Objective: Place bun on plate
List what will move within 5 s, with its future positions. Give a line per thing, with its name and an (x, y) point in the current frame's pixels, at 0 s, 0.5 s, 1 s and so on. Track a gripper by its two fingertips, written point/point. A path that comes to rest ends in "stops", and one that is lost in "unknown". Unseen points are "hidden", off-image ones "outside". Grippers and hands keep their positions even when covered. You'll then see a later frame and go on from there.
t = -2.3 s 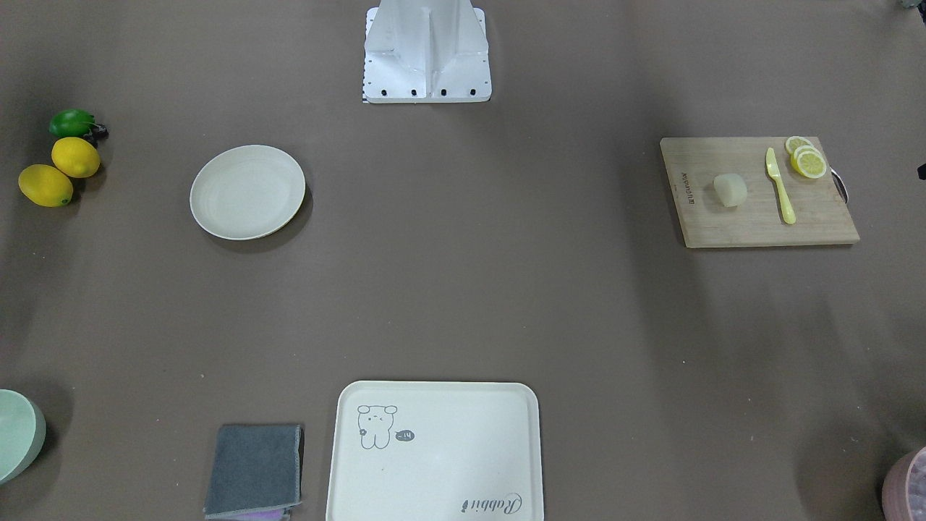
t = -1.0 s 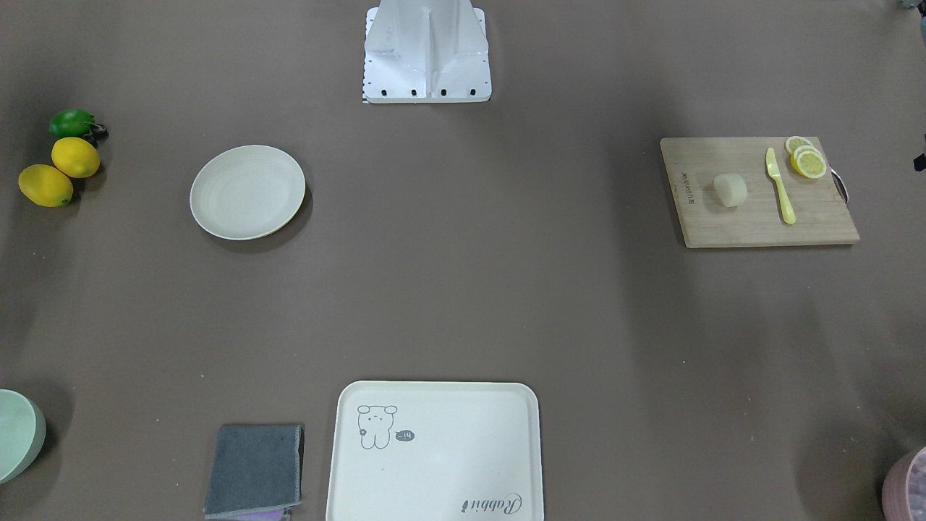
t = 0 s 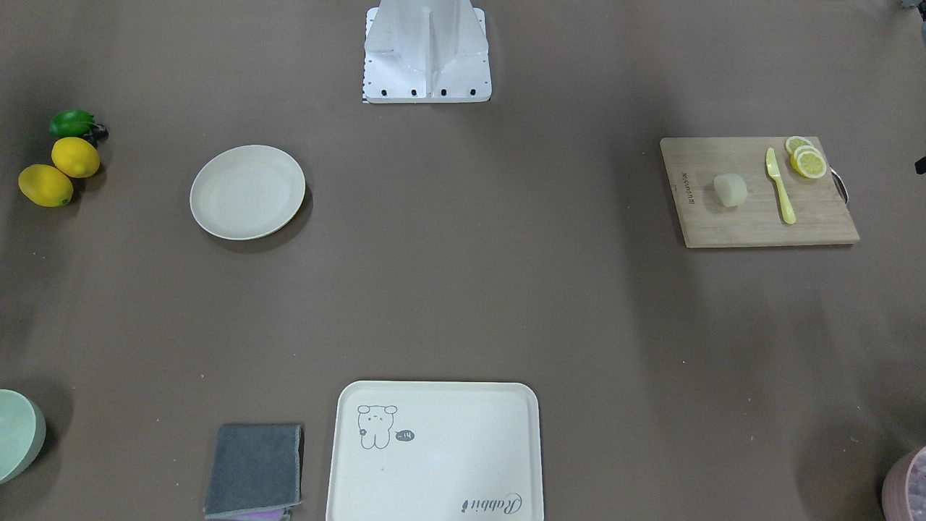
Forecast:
round cream plate: (247, 192) (247, 192) (247, 192) (256, 194) (287, 199) (319, 204) (357, 212) (400, 221) (420, 226) (424, 227) (429, 229)
robot's left gripper: outside/(919, 171) outside/(890, 177) (924, 184)/(874, 174) (913, 184)/(864, 176) (912, 184)/(863, 176) (874, 187)/(829, 185) (785, 188)/(747, 191) (758, 190)/(719, 194) (748, 189)/(713, 194) (737, 186)/(715, 189) (724, 185)/(716, 186)
robot's right gripper: outside (61, 221)/(11, 237) (176, 223)/(136, 233) (221, 214)/(191, 223) (216, 215)/(211, 216) (243, 213)/(241, 214) (326, 215)/(323, 215) (367, 224)/(365, 225) (376, 228)/(374, 229) (384, 231)/(381, 231) (394, 222)/(366, 227)

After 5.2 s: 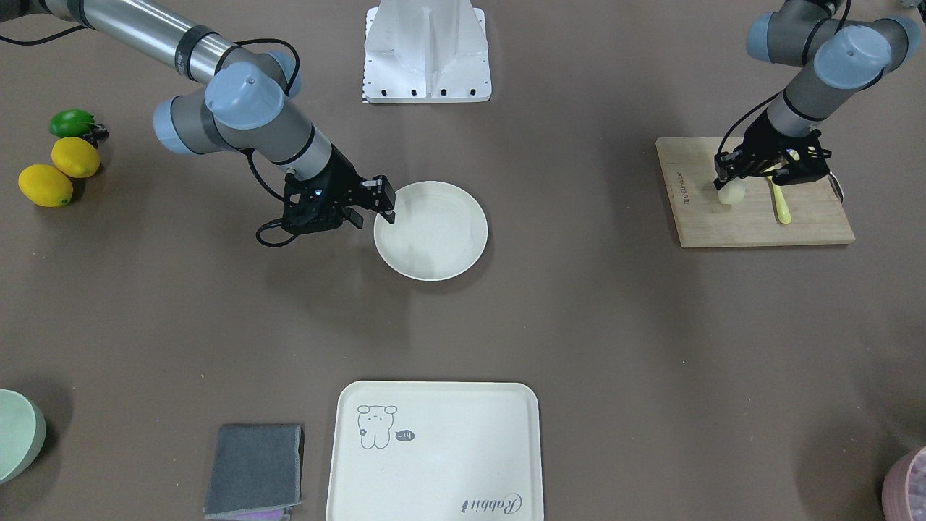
pale bun: (731, 190) (625, 198) (537, 199) (479, 206) (446, 217) (434, 221) stops
robot's left gripper: (712, 182)/(706, 182) (624, 193)/(617, 194) (494, 196)/(486, 197) (450, 211)/(441, 212) (442, 214)/(429, 215) (450, 209)/(419, 211) (532, 202)/(482, 203) (747, 211)/(689, 204) outside/(912, 181) outside outside
robot's right gripper: (384, 219)/(341, 225) (298, 235)/(251, 242) (205, 247)/(156, 255) (144, 243)/(94, 253) (139, 240)/(89, 251) (134, 240)/(85, 250) (88, 242)/(37, 254) (3, 240)/outside outside outside outside

